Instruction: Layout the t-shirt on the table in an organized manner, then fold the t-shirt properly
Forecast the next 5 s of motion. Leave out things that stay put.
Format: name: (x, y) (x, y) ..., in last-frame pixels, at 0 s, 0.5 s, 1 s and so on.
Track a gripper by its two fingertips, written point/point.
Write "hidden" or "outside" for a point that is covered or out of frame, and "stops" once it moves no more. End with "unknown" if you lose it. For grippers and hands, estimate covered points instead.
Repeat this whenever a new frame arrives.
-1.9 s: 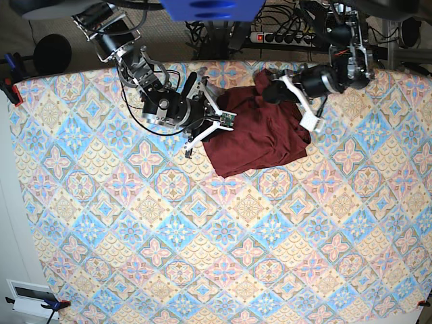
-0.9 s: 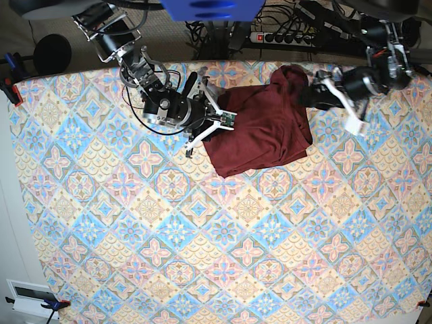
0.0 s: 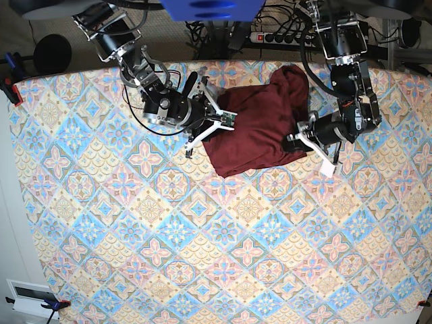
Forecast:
maroon t-shirt: (261, 126) (264, 129) (261, 128) (260, 129) (260, 130) (258, 132) (251, 138) (243, 145) (238, 145) (233, 144) (233, 142)
robot's left gripper: (289, 147)/(282, 147) (307, 161)/(307, 161) (321, 161)/(311, 170) (287, 122)/(280, 123) (259, 110)/(251, 110) (268, 103)/(261, 103) (272, 106)/(264, 106) (278, 147)/(270, 146) (275, 128)/(268, 128) (263, 140)/(257, 141) (263, 123)/(256, 124)
robot's right gripper: (216, 121)/(213, 131) (216, 121)/(213, 131) (214, 111)/(211, 122) (220, 139)/(217, 150) (219, 163)/(219, 163) (239, 168)/(239, 168) (220, 173)/(220, 173) (187, 163)/(187, 163) (172, 147)/(172, 147) (172, 173)/(171, 173) (174, 171)/(174, 171)

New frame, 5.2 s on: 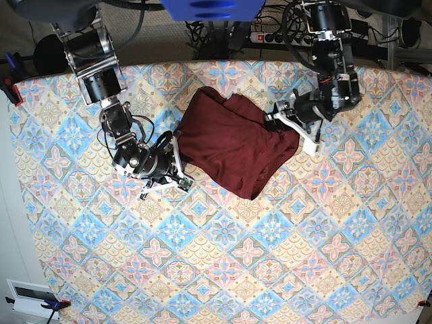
maroon t-shirt: (235, 142) (232, 143) (215, 148) (217, 148) (217, 148) (214, 149) (193, 151) (137, 159) (130, 151) (133, 151) (134, 150)
robot's left gripper: (272, 129)/(266, 130) (267, 139)/(260, 140) (242, 165)/(235, 165) (310, 181)/(304, 185) (330, 152)/(325, 155) (328, 146)/(323, 150) (329, 147)/(323, 150) (326, 148)/(322, 152) (326, 147)/(321, 151) (324, 147)/(319, 150) (324, 142)/(319, 145)
robot's right gripper: (178, 164)/(178, 164) (182, 144)/(182, 144) (161, 129)/(161, 129) (191, 144)/(191, 144) (241, 155)/(241, 155) (253, 136)/(253, 136) (211, 149)/(211, 149) (162, 155)/(162, 155) (164, 132)/(164, 132) (150, 131)/(150, 131) (124, 130)/(124, 130)

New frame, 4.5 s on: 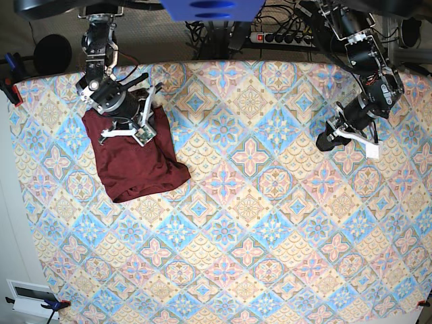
maroon t-shirt: (133, 151) (134, 150) (135, 149) (135, 149) (135, 149) (135, 148) (133, 146) (113, 142) (108, 142) (105, 143) (102, 143)
robot's right gripper: (150, 131)/(150, 131) (124, 130)/(124, 130) (144, 130)/(144, 130) (148, 135)/(148, 135) (171, 152)/(171, 152) (180, 164)/(180, 164) (175, 171)/(175, 171) (137, 177)/(137, 177) (128, 173)/(128, 173) (142, 121)/(142, 121) (124, 115)/(124, 115)

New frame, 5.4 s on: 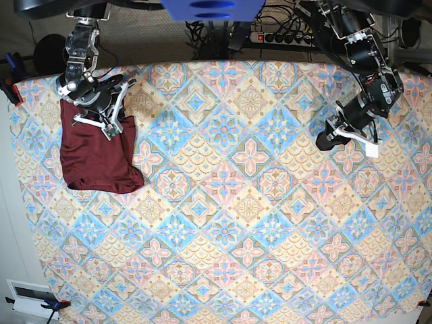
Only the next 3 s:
robot's left gripper: (324, 146)/(319, 149) (332, 128)/(326, 129) (362, 66)/(357, 69) (361, 25)/(355, 28) (334, 8)/(331, 9) (303, 9)/(303, 9) (280, 15)/(280, 15)
robot's right gripper: (118, 114)/(118, 114) (138, 79)/(138, 79) (114, 49)/(114, 49) (108, 16)/(108, 16) (126, 10)/(126, 10) (140, 7)/(140, 7) (149, 15)/(149, 15)

